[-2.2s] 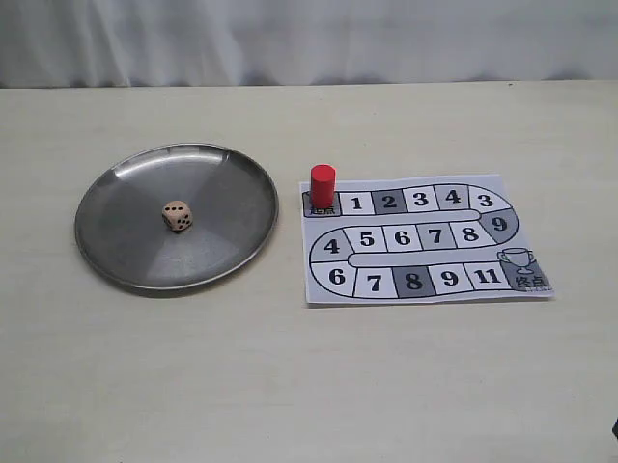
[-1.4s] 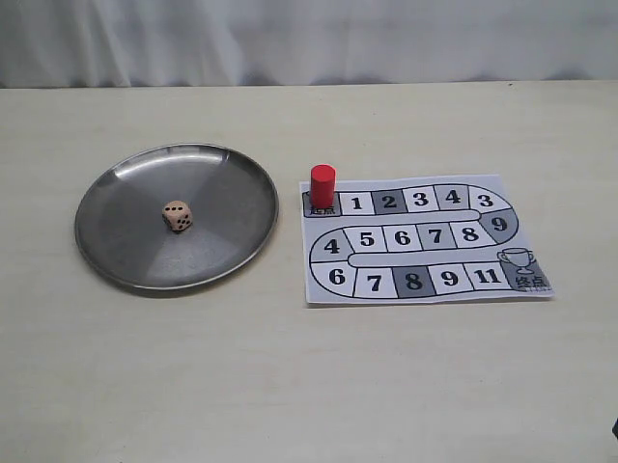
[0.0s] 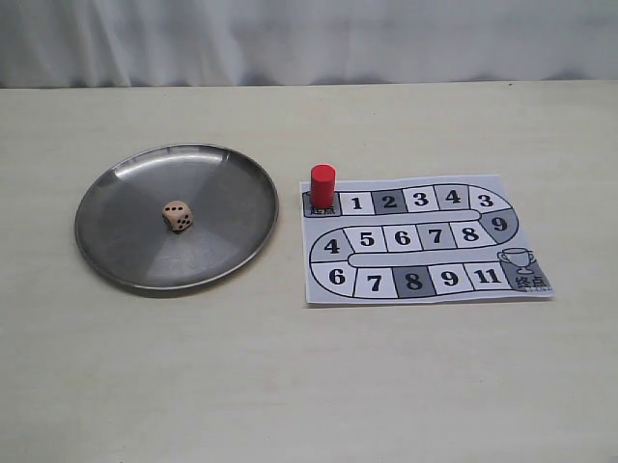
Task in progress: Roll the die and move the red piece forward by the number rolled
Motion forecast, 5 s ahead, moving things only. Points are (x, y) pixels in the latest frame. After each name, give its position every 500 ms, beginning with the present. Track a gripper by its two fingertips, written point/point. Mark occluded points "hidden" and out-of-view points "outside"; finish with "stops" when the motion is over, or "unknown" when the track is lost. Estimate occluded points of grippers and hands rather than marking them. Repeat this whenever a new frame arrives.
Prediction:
wooden die: (177, 216) (177, 216) (177, 216) hidden hidden hidden (364, 134) (378, 188) (386, 238) (381, 266) (377, 293)
robot's right gripper: outside outside (580, 258)/(585, 258) (266, 222)/(309, 204) (153, 219)/(201, 187) (165, 219)/(185, 200) (321, 99)/(346, 89) (376, 201)/(399, 192) (364, 197)/(409, 181) (364, 171)/(411, 155) (323, 152)/(365, 139)

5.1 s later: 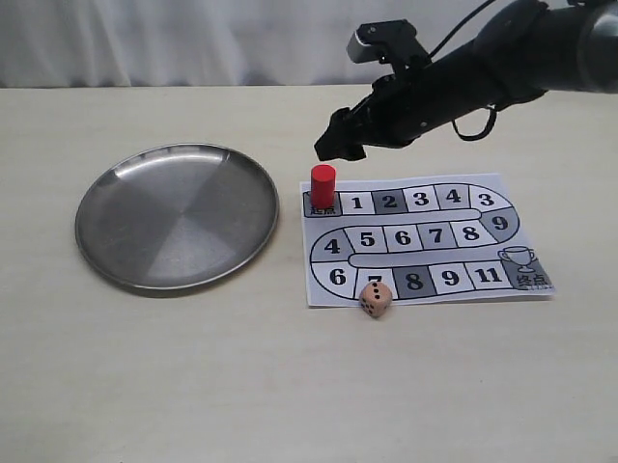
red cylinder game piece: (323, 186) (323, 186) (323, 184) (324, 183) (344, 189) (357, 191) (385, 142) (393, 188) (408, 185) (420, 183) (422, 187)
robot's right gripper: (320, 152)/(363, 139) (306, 158)/(348, 136) (299, 188)/(338, 165) (310, 180)/(331, 167) (337, 112)/(362, 101) (343, 189)/(365, 179) (368, 134)/(392, 125) (377, 185)/(400, 175) (404, 133)/(429, 122) (406, 183)/(430, 174) (406, 188)/(430, 178)

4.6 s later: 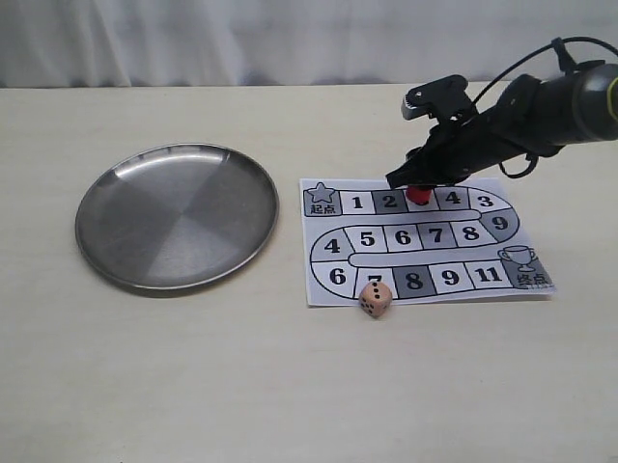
robot's right gripper: (406, 183)/(429, 173) (406, 188)/(430, 178) (396, 205)/(437, 190) (429, 47)/(480, 28) (557, 154)/(562, 153) outside outside stops

